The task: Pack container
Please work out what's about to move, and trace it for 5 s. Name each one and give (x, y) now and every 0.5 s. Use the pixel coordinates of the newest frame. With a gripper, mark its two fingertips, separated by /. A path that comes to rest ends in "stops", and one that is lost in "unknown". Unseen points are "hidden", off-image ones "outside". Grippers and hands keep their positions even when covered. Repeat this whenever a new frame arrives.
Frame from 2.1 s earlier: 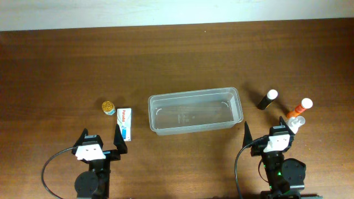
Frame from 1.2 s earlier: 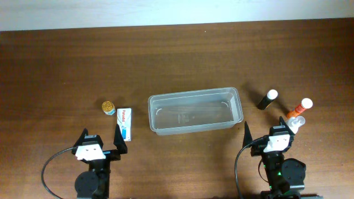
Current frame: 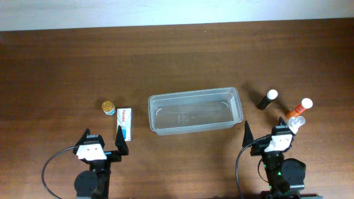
dark bottle with white cap: (267, 99) (267, 99) (267, 99) (267, 99) (267, 99) (267, 99) (267, 99) (267, 100) (269, 101) (272, 101) (248, 104)
robot's left gripper: (89, 128)/(118, 125) (84, 121)/(116, 117) (88, 116)/(119, 112) stops
robot's right gripper: (248, 122)/(276, 120) (253, 111)/(283, 110) (266, 87)/(294, 95) (256, 94)/(278, 102) (261, 92)/(281, 102) (263, 98)/(275, 104) (266, 101)/(273, 104) (266, 98)/(273, 102) (267, 99)/(272, 101) (270, 99)/(275, 101) (243, 102)/(249, 102)

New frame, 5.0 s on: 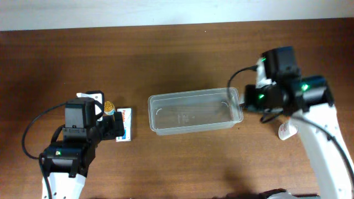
dark bottle with white cap: (248, 104) (230, 105) (229, 107) (229, 107) (229, 107) (229, 107) (229, 107) (229, 107) (229, 107) (229, 107) (230, 104)
white bottle with clear cap: (291, 128) (291, 128) (291, 128) (291, 128) (291, 128) (291, 128) (291, 127) (288, 124) (271, 110) (242, 110) (237, 109)
robot's right gripper: (243, 102)/(249, 102) (228, 102)/(233, 102) (226, 103)/(236, 102) (287, 95)/(311, 106) (291, 119)/(310, 131) (294, 122)/(300, 127) (291, 119)/(298, 124) (291, 121)/(295, 123) (268, 101)/(273, 102) (241, 98)/(246, 98) (236, 98)/(241, 98)

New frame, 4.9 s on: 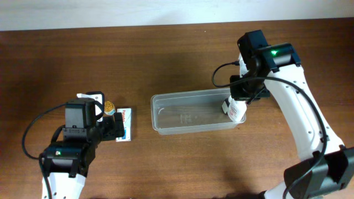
orange tube with white cap: hidden hidden (299, 109) (299, 109) (291, 105) (272, 95) (252, 87) (229, 94) (218, 97) stops
robot's left gripper: (88, 119)/(119, 115) (88, 119)/(119, 115) (88, 119)/(119, 115) (88, 119)/(119, 115) (88, 119)/(119, 115) (88, 119)/(119, 115) (88, 119)/(119, 116) (88, 120)/(119, 116) (88, 120)/(119, 116) (89, 120)/(119, 116) (108, 125)/(133, 122)
robot's right gripper: (237, 98)/(242, 98) (232, 107)/(242, 107) (261, 77)/(286, 83) (299, 95)/(320, 109) (298, 105)/(304, 109) (295, 98)/(299, 100) (244, 88)/(249, 88) (218, 96)/(223, 95) (214, 97)/(225, 95) (235, 75)/(263, 75) (280, 88)/(311, 97)

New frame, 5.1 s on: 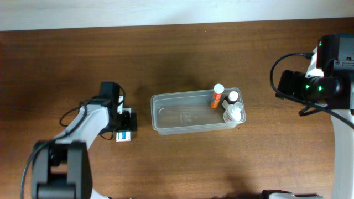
white Panadol box: (124, 125) (126, 121) (138, 120) (171, 122) (186, 123) stops
robot's left gripper: (109, 127)/(134, 125) (117, 124)/(126, 123) (141, 86)/(153, 89) (173, 105)/(180, 113) (110, 85)/(134, 90) (93, 106)/(114, 102) (100, 107)/(118, 103) (105, 106)/(113, 104) (114, 89)/(125, 89) (169, 100)/(178, 105) (164, 100)/(181, 110)

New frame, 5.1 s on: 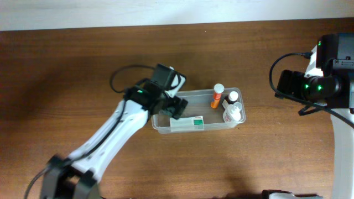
robot's left gripper: (158, 88)/(181, 101) (87, 82)/(117, 77) (71, 110)/(106, 105) (76, 152)/(110, 147) (78, 157)/(111, 152) (78, 157)/(111, 152) (78, 157)/(111, 153) (78, 157)/(111, 153) (85, 141)/(115, 137) (90, 127)/(119, 124) (90, 127)/(119, 124)
robot's right gripper: (279, 88)/(310, 96) (268, 81)/(297, 85) (263, 99)/(298, 97) (250, 150)/(280, 147) (250, 149)/(280, 145) (247, 120)/(278, 115) (244, 123)/(273, 118) stops

